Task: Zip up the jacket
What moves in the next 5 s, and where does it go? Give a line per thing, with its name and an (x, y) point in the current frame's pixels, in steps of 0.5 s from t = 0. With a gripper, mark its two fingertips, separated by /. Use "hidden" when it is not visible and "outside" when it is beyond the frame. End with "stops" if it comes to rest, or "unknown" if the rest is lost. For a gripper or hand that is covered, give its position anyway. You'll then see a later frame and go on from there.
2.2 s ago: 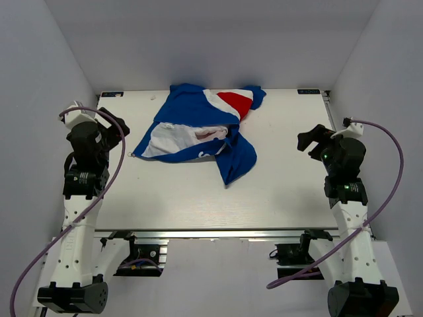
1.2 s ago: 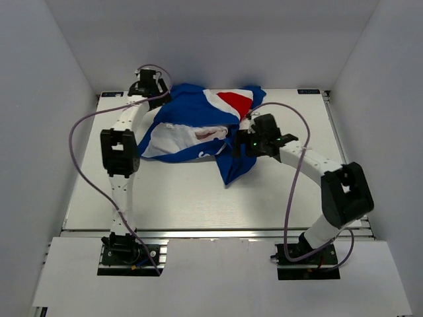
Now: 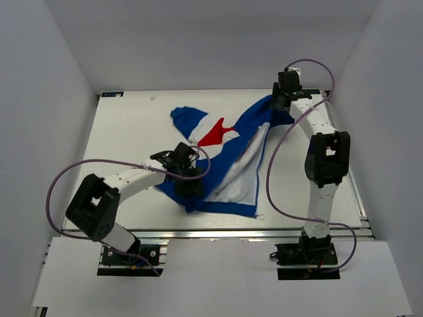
blue, white and red jacket: (225, 157) (223, 162) (222, 160) (218, 154) (214, 147) (219, 147) (219, 147) (219, 147) (217, 148) (216, 149) (214, 148)
robot's left gripper: (189, 196)/(202, 195) (198, 145)/(219, 145) (197, 135)/(215, 136) (186, 119)/(186, 119) (170, 117)/(184, 109) (181, 116)/(199, 112) (210, 160)/(229, 163) (217, 162)/(217, 162) (200, 171)/(200, 171) (192, 178)/(213, 182) (169, 150)/(191, 147)
robot's right gripper: (275, 106)/(290, 108) (265, 136)/(285, 137) (243, 186)/(260, 186) (243, 189)/(261, 189) (249, 182)/(267, 181) (261, 158)/(280, 159) (269, 170)/(287, 175) (271, 173)/(290, 178) (275, 187)/(293, 193) (271, 187)/(282, 192) (279, 171)/(279, 171)

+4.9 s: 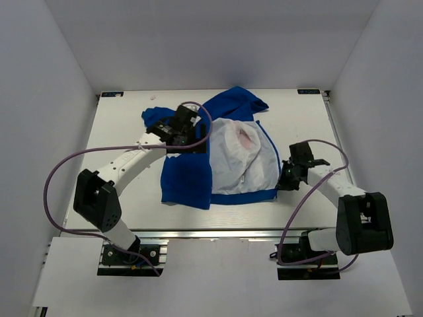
blue, white and red jacket: (215, 149) (209, 144) (208, 146) (208, 146) (205, 139) (205, 135) (205, 133) (207, 133) (214, 133) stops
robot's left gripper: (182, 150)/(203, 150) (160, 157)/(181, 153) (161, 161)/(182, 158) (176, 154)/(196, 152) (180, 151)/(198, 150) (175, 134)/(193, 132) (166, 140)/(185, 135) (167, 158)/(185, 152) (170, 167)/(188, 160) stops
robot's right gripper: (277, 187)/(277, 187) (229, 171)/(229, 171) (216, 203)/(231, 191) (225, 154)/(242, 151) (226, 136)/(243, 136) (229, 127)/(246, 126) (212, 179)/(227, 173) (220, 188)/(236, 187) (238, 178)/(255, 178) (223, 181)/(238, 179) (223, 180)/(226, 180)

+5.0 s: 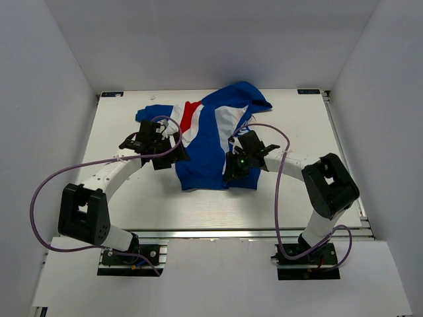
robot's left gripper: (172, 166)/(190, 159) (172, 167)/(189, 161) (172, 167)/(189, 161) (170, 171)/(187, 165) (169, 176)/(187, 170) (169, 176)/(187, 170) (171, 174)/(189, 168) (171, 173)/(189, 168) (171, 173)/(189, 167) (171, 173)/(189, 167) (177, 172)/(195, 167)
robot's right gripper: (223, 180)/(226, 180) (225, 179)/(225, 179) (251, 164)/(251, 164) (227, 189)/(229, 187) (204, 198)/(218, 187) (217, 181)/(234, 175) (218, 189)/(232, 186) (220, 190)/(231, 188) (219, 189)/(232, 188) (226, 188)/(229, 188) (230, 185)/(231, 185)

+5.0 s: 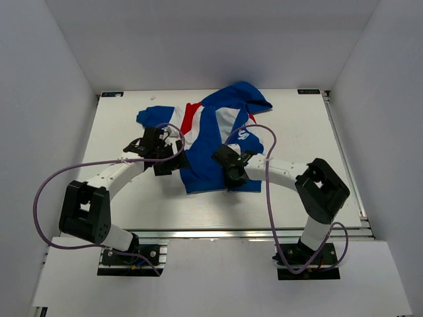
robot's left gripper: (173, 172)/(190, 167) (202, 179)/(219, 176) (198, 176)/(215, 172) stops
robot's right gripper: (231, 186)/(232, 186) (232, 186)/(234, 186) (244, 194)/(246, 194) (225, 187)/(237, 185) (220, 185)/(231, 183) (220, 188)/(230, 187) (222, 186)/(228, 186) (219, 186)/(228, 185) (222, 186)/(227, 186) (222, 187)/(227, 186) (233, 184)/(233, 184)

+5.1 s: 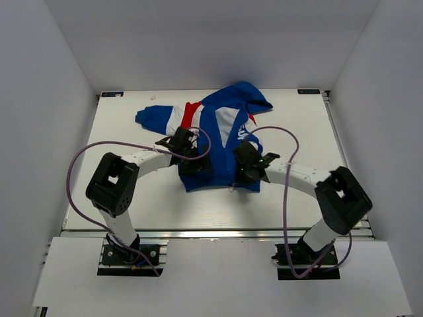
robot's left gripper: (193, 175)/(211, 171) (191, 175)/(209, 170) (180, 171)/(199, 166) (177, 173)/(196, 170) (201, 178)/(221, 180) (201, 183)/(221, 186) (205, 184)/(218, 185) (207, 184)/(213, 185) (203, 191)/(208, 191) (205, 193)/(208, 193) (212, 185)/(212, 185)
robot's right gripper: (238, 182)/(238, 182) (245, 185)/(246, 185) (250, 195)/(251, 195) (245, 194)/(245, 194) (245, 192)/(245, 192) (247, 194)/(247, 194) (247, 194)/(247, 194) (248, 195)/(248, 195) (248, 191)/(248, 191) (248, 191)/(248, 191) (244, 183)/(244, 183)

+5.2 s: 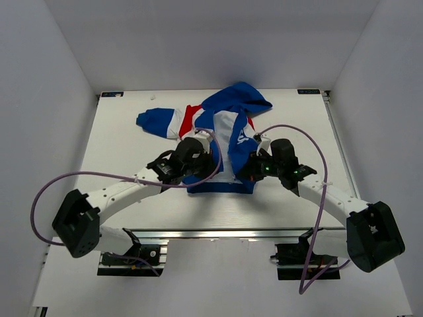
robot's left gripper: (218, 171)/(218, 171) (218, 169)/(218, 169) (219, 169)/(219, 169) (220, 169)/(220, 169) (221, 169)/(221, 169) (221, 169)/(221, 169) (221, 169)/(221, 169) (221, 170)/(221, 170) (222, 173)/(222, 173) (222, 180)/(222, 180) (217, 181)/(224, 183)
robot's right gripper: (237, 174)/(237, 174) (231, 168)/(231, 168) (230, 168)/(230, 168) (230, 168)/(230, 168) (230, 168)/(230, 168) (230, 168)/(230, 168) (230, 168)/(230, 168) (229, 166)/(229, 166) (229, 167)/(229, 167) (229, 170)/(229, 170) (229, 173)/(229, 173)

